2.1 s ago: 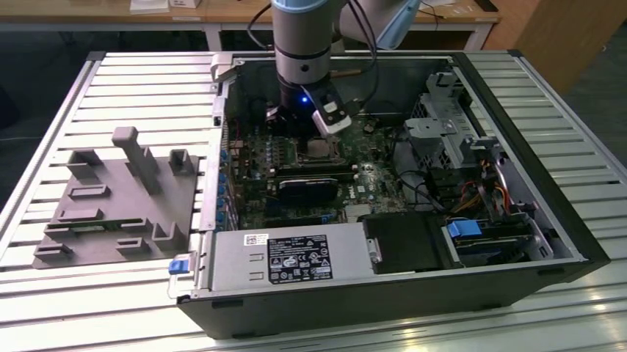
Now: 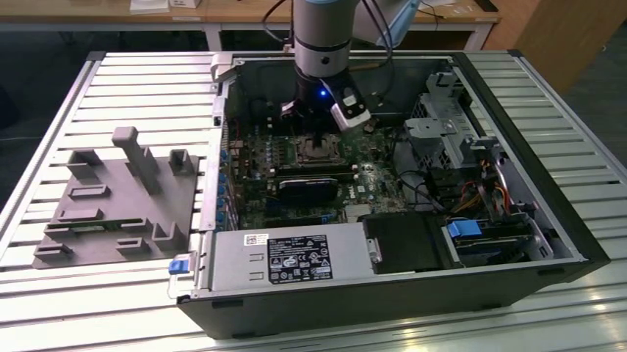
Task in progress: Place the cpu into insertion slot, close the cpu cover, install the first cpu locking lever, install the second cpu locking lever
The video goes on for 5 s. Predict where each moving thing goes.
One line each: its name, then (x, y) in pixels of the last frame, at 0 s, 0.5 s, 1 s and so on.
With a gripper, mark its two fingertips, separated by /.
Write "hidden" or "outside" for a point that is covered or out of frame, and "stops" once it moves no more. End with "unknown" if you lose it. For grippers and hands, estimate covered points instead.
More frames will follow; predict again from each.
gripper: (317, 147)/(317, 147) (318, 143)/(318, 143) (319, 138)/(318, 138) (319, 137)/(319, 137) (319, 137)/(319, 137) (319, 137)/(319, 137) (319, 137)/(318, 137) (316, 137)/(316, 137) (313, 137)/(313, 137) (309, 138)/(309, 138) (305, 138)/(304, 138)

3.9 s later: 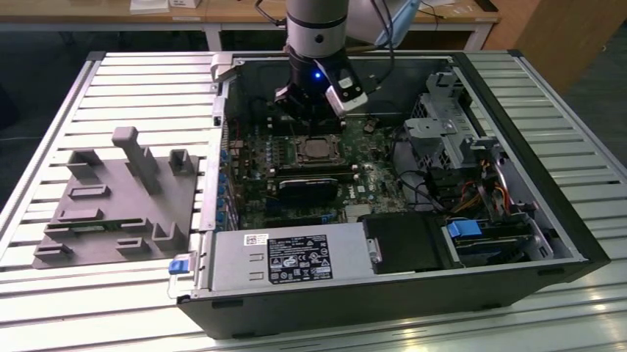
gripper: (314, 137)/(314, 137) (309, 138)/(309, 138) (305, 138)/(305, 138) (300, 138)/(300, 138) (295, 138)/(295, 138) (290, 137)/(290, 137) (286, 134)/(286, 134) (284, 129)/(284, 129) (282, 125)/(282, 125) stops

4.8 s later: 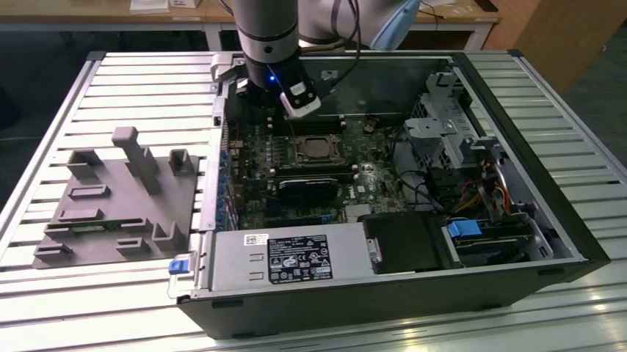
metal cpu locking lever: (291, 125) (298, 126) (305, 128) (312, 129) stops
gripper: (282, 121)/(282, 121) (285, 121)/(285, 121) (293, 120)/(293, 120) (303, 120)/(303, 120) (314, 120)/(313, 120) (316, 120)/(316, 120) (318, 121)/(318, 121) stops

